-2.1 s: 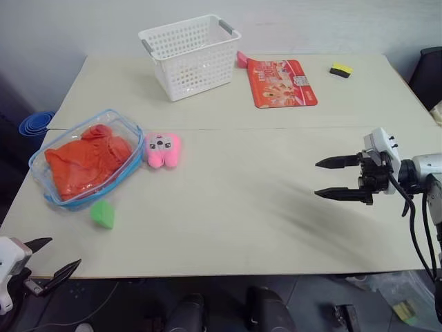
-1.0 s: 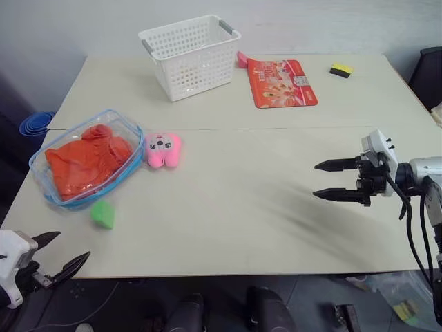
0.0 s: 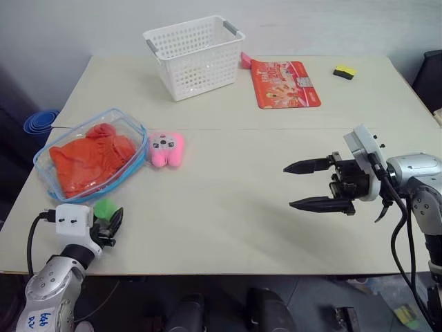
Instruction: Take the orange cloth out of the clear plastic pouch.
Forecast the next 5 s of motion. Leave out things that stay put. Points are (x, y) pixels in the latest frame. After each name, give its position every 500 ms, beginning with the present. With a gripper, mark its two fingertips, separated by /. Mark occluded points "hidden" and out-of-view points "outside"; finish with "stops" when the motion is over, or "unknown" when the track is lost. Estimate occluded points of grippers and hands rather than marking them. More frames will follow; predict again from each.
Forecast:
green foam block: (106, 212) (36, 241) hidden (9, 237) hidden hidden hidden hidden (14, 231) stops
clear plastic pouch with blue trim: (91, 158) (93, 157) (93, 157) (88, 159) (89, 158) (83, 159) (89, 155) (131, 151) (232, 157) (270, 156) (252, 168)
orange cloth: (90, 159) (92, 158) (92, 158) (87, 160) (88, 159) (83, 160) (90, 157) (130, 154) (226, 159) (263, 153) (246, 165)
pink plush keychain: (166, 149) (166, 149) (168, 149) (164, 150) (165, 150) (160, 151) (165, 149) (195, 148) (271, 169) (316, 201) (311, 214)
left gripper: (90, 206)/(122, 207) (24, 242)/(46, 235) outside (5, 219)/(37, 225) (30, 189)/(74, 207) (56, 189)/(87, 208) (66, 185)/(77, 194) (107, 184)/(113, 189) (202, 180)/(202, 183) (236, 157)/(234, 161) (215, 186)/(215, 191)
right gripper: (283, 170)/(289, 204) (282, 170)/(288, 203) (275, 167)/(281, 199) (275, 165)/(280, 196) (276, 164)/(281, 195) (277, 162)/(280, 193) (279, 164)/(281, 194) (292, 159)/(291, 189) (323, 159)/(317, 187) (358, 167)/(347, 194) (361, 171)/(353, 201)

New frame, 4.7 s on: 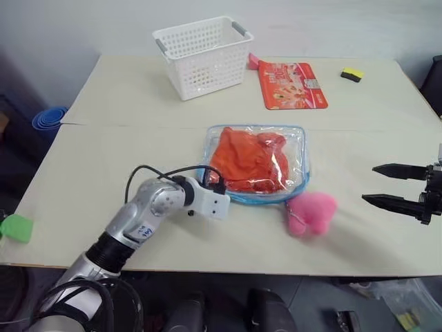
clear plastic pouch with blue trim: (256, 165) (249, 169) (249, 169) (249, 169) (249, 169) (248, 169) (246, 170) (244, 171) (242, 171) (244, 171) (246, 171)
orange cloth: (249, 162) (244, 167) (244, 167) (244, 168) (243, 168) (241, 168) (239, 168) (238, 169) (236, 169) (237, 168) (240, 169)
pink plush keychain: (311, 213) (311, 215) (312, 215) (312, 216) (311, 216) (318, 205) (306, 206) (277, 221) (260, 230) (259, 239) (262, 252)
left gripper: (220, 185)/(220, 190) (211, 187)/(211, 192) (206, 176)/(208, 196) (201, 178)/(204, 212) (205, 176)/(209, 215) (210, 174)/(216, 213) (215, 176)/(221, 216) (221, 180)/(226, 220) (232, 186)/(234, 226) (257, 195)/(255, 232) (257, 221)/(253, 242)
right gripper: (372, 169)/(361, 196) (354, 173)/(348, 204) (353, 177)/(347, 208) (345, 192)/(332, 214) (335, 200)/(323, 210) (336, 191)/(329, 195) (320, 197)/(317, 201) (287, 219)/(288, 225) (270, 222)/(272, 236) (298, 194)/(298, 221) (292, 190)/(294, 220)

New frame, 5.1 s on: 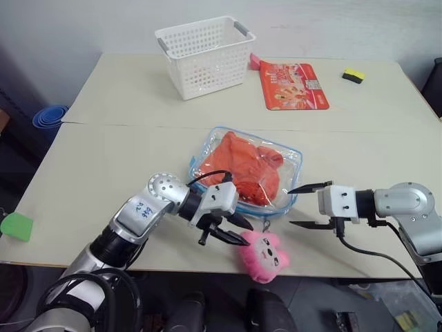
green foam block: (17, 227) (17, 227) (34, 229) (38, 229) hidden hidden (35, 231) (36, 231) (39, 228) stops
clear plastic pouch with blue trim: (247, 172) (247, 172) (245, 172) (244, 168) (250, 169) (258, 171) (259, 172) (260, 172) (264, 173) (266, 173) (269, 174)
orange cloth: (240, 169) (240, 169) (239, 169) (236, 165) (243, 167) (251, 169) (251, 171) (252, 171) (256, 171) (258, 171) (262, 171)
pink plush keychain: (262, 255) (262, 255) (261, 256) (258, 250) (213, 228) (158, 203) (157, 201) (165, 206) (172, 207) (174, 207) (177, 207)
left gripper: (253, 229)/(250, 244) (263, 225)/(248, 259) (261, 238)/(248, 263) (250, 238)/(245, 249) (204, 221)/(202, 227) (148, 201)/(148, 205) (162, 189)/(162, 203) (189, 180)/(188, 207) (218, 171)/(215, 202) (228, 174)/(226, 193) (238, 180)/(237, 184)
right gripper: (287, 192)/(289, 222) (289, 194)/(293, 224) (285, 189)/(288, 219) (275, 195)/(278, 205) (284, 198)/(288, 203) (298, 200)/(303, 204) (303, 199)/(304, 214) (309, 197)/(306, 225) (303, 196)/(297, 230) (295, 201)/(286, 233) (289, 202)/(281, 227)

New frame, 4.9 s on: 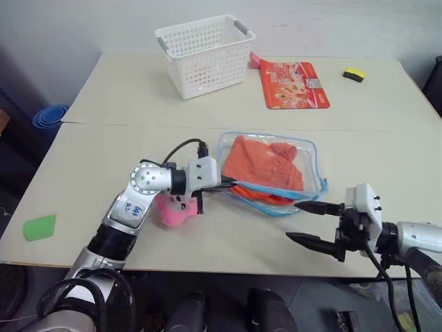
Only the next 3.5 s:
green foam block: (39, 228) (39, 228) (37, 230) (35, 231) (37, 230) (34, 233) (29, 237) (31, 236)
clear plastic pouch with blue trim: (269, 174) (268, 174) (265, 171) (262, 168) (266, 165) (256, 160) (251, 160) (260, 167)
orange cloth: (262, 171) (263, 171) (261, 168) (258, 165) (266, 189) (317, 203) (351, 181) (349, 165)
pink plush keychain: (175, 207) (185, 206) (190, 206) (194, 206) (202, 200) (196, 195) (192, 199) (192, 200)
left gripper: (237, 180)/(236, 184) (242, 180)/(241, 184) (246, 176)/(245, 180) (250, 172)/(250, 176) (241, 170)/(241, 173) (221, 167)/(221, 170) (224, 175)/(224, 179) (235, 185)/(235, 188)
right gripper: (294, 205)/(285, 234) (271, 189)/(267, 198) (264, 183)/(261, 190) (258, 178)/(256, 182) (270, 203)/(270, 207) (321, 211)/(323, 215) (355, 193)/(355, 197) (356, 177)/(353, 181)

